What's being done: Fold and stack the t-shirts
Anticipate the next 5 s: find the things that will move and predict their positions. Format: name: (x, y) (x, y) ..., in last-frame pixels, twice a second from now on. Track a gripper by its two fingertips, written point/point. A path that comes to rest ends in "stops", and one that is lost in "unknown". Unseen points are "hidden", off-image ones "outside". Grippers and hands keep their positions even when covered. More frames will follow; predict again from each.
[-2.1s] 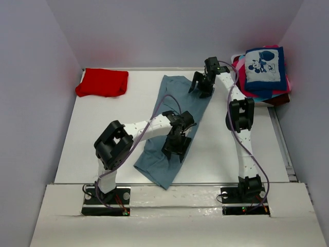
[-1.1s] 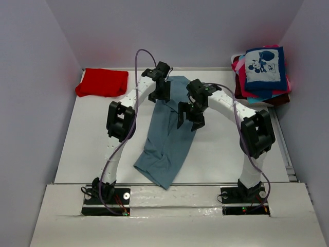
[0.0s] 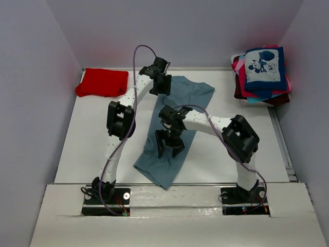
blue-gray t-shirt: (173, 129) (173, 129) (172, 130) (167, 130) (165, 129) (165, 127) stops
robot's left gripper: (158, 95)/(168, 95) (161, 104)/(171, 105) (157, 105)/(167, 106) (148, 107)/(158, 107) (143, 107)/(153, 107) (142, 105)/(153, 105) (141, 104)/(152, 103) (140, 104)/(151, 102) (139, 108)/(151, 106) (148, 145)/(160, 143) (146, 159)/(157, 156)
robot's right gripper: (159, 157)/(172, 157) (158, 160)/(170, 160) (158, 162)/(171, 161) (163, 167)/(176, 166) (169, 162)/(181, 163) (169, 142)/(181, 143) (169, 141)/(181, 142) (175, 139)/(188, 140) (173, 140)/(186, 142) (172, 152)/(185, 154) (170, 168)/(181, 169)

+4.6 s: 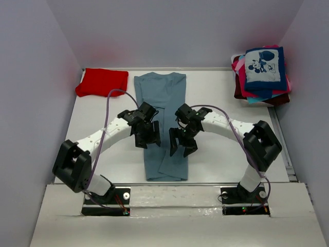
robot's left gripper: (147, 147)/(160, 145) (144, 164)/(155, 161) (143, 174)/(151, 171) (144, 176)/(151, 174) (145, 177)/(150, 175) (144, 180)/(149, 178) (144, 180)/(150, 178) (146, 179)/(147, 179) stops
robot's right gripper: (171, 155)/(183, 157) (171, 170)/(182, 171) (175, 175)/(186, 176) (176, 177)/(187, 178) (175, 176)/(186, 177) (175, 175)/(185, 175) (179, 177)/(183, 177) (181, 176)/(181, 176) (181, 176)/(181, 176) (184, 178)/(184, 178) (188, 180)/(188, 180)

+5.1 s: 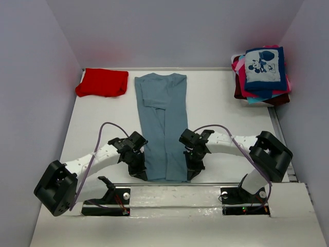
robot's left gripper: (147, 179)/(147, 179) (146, 180)/(146, 180) (144, 181)/(144, 181) (146, 182)/(146, 182) (141, 186)/(149, 182) (147, 170)/(155, 167) (151, 132)/(158, 129) (151, 115)/(158, 113) (149, 117)/(155, 115) (147, 102)/(153, 100) (143, 113)/(149, 110)
robot's right gripper: (188, 180)/(189, 180) (192, 182)/(192, 182) (193, 183)/(193, 183) (193, 183)/(193, 183) (193, 184)/(198, 184) (186, 170)/(195, 171) (179, 128)/(186, 130) (170, 119)/(176, 121) (170, 119)/(176, 121) (165, 119)/(170, 121) (171, 119)/(176, 121)

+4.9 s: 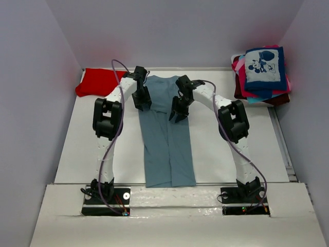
blue-gray t-shirt: (166, 131) (166, 131) (166, 131) (169, 122) (172, 115) stops
robot's left gripper: (143, 110)/(149, 108) (141, 113)/(147, 111) (143, 113)/(149, 110) (148, 104)/(155, 101) (151, 96)/(159, 92) (146, 97)/(156, 93) (142, 134)/(153, 130) (145, 157)/(155, 152) (147, 160)/(157, 154) (150, 161)/(160, 155) (151, 161)/(158, 157)
robot's right gripper: (170, 120)/(176, 122) (179, 114)/(185, 117) (176, 115)/(181, 117) (176, 108)/(182, 111) (183, 95)/(190, 100) (183, 97)/(191, 102) (193, 130)/(203, 136) (197, 152)/(206, 159) (196, 155)/(203, 162) (194, 156)/(202, 164) (193, 158)/(199, 163)

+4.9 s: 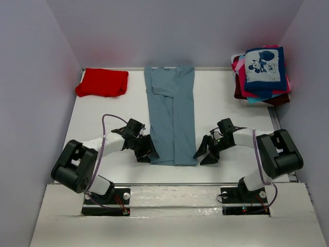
robot's left gripper: (151, 161)/(159, 157) (152, 161)/(156, 159) (153, 161)/(153, 161) (153, 161)/(153, 161) (152, 161)/(152, 161) (151, 162)/(151, 162) (150, 164)/(150, 164) stops
robot's right gripper: (193, 158)/(199, 164) (192, 157)/(195, 160) (191, 157)/(193, 160) (191, 158)/(193, 159) (192, 159)/(192, 159) (193, 159)/(193, 159) (194, 161)/(194, 161) (190, 160)/(199, 167) (191, 163)/(199, 169) (190, 160)/(194, 163) (191, 162)/(191, 162)

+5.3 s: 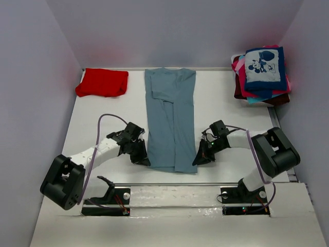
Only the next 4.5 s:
blue-gray t-shirt: (171, 120) (172, 125) (171, 123) (171, 119) (170, 112) (170, 109) stops
robot's left gripper: (149, 164)/(149, 164) (149, 170)/(149, 170) (148, 175)/(148, 175) (155, 151)/(155, 151) (149, 129)/(149, 129) (154, 112)/(154, 112) (150, 105)/(150, 105) (153, 102)/(153, 102) (153, 104)/(153, 104) (149, 105)/(156, 103)
robot's right gripper: (193, 165)/(193, 165) (191, 172)/(191, 172) (191, 173)/(191, 173) (185, 153)/(185, 153) (187, 136)/(187, 136) (185, 117)/(185, 117) (185, 110)/(185, 110) (186, 111)/(186, 111) (187, 113)/(187, 113) (183, 108)/(192, 113)

